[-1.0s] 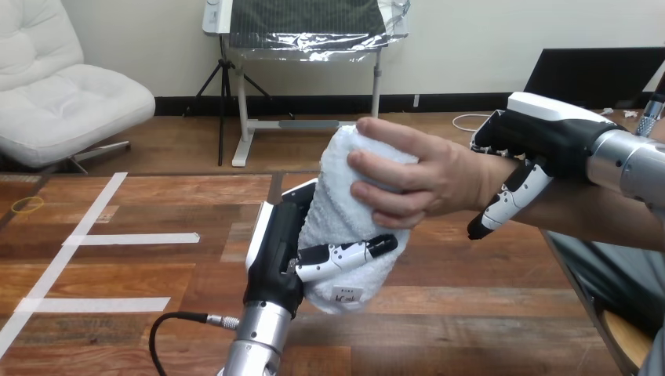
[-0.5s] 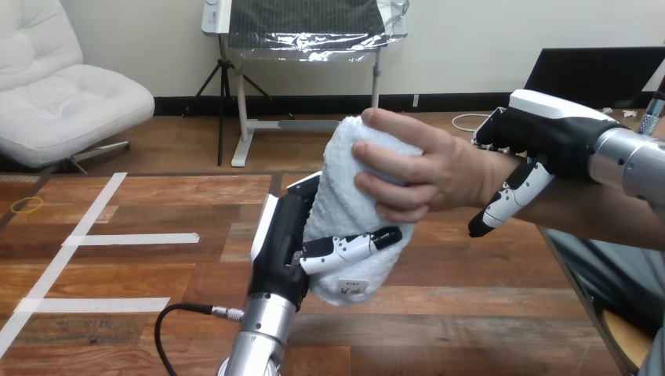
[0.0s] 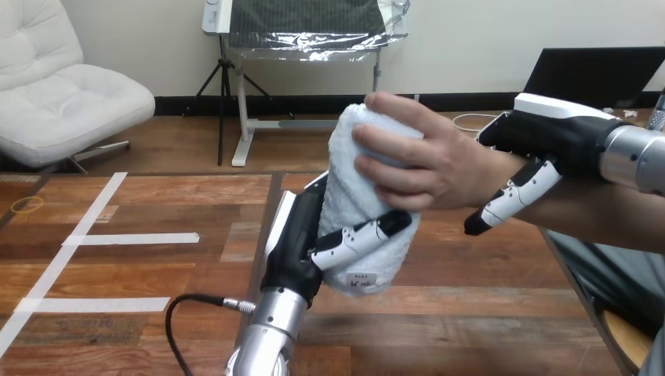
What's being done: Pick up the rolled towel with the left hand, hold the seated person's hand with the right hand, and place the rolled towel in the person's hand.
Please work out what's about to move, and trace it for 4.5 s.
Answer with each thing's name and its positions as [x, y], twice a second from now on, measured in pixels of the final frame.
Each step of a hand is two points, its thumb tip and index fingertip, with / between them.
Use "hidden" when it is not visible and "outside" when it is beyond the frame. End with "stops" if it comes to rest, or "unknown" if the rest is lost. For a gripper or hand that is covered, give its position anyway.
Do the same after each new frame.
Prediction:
rolled white towel: [371, 197] [377, 185] [381, 175] [380, 177] [379, 178] [380, 177] [382, 177] [385, 179] [388, 182] [391, 185]
left robot hand: [409, 217]/[371, 163] [385, 185]/[354, 133] [360, 158]/[338, 109] [353, 167]/[336, 125] [340, 169]/[325, 132] [324, 169]/[310, 134] [306, 172]/[293, 137] [273, 166]/[263, 120] [212, 166]/[218, 86] [141, 179]/[185, 57]
right robot hand: [468, 231]/[481, 144] [464, 210]/[483, 131] [460, 190]/[480, 117] [462, 177]/[469, 107] [466, 162]/[464, 98] [471, 145]/[457, 87] [481, 125]/[454, 71] [507, 110]/[471, 36] [570, 104]/[519, 10] [624, 152]/[571, 2]
person's hand: [390, 129]/[366, 101] [397, 116]/[376, 83] [404, 106]/[384, 70] [402, 115]/[383, 80] [401, 119]/[383, 86] [403, 119]/[386, 86] [405, 118]/[388, 84] [408, 122]/[391, 89] [411, 125]/[394, 93] [414, 128]/[397, 96]

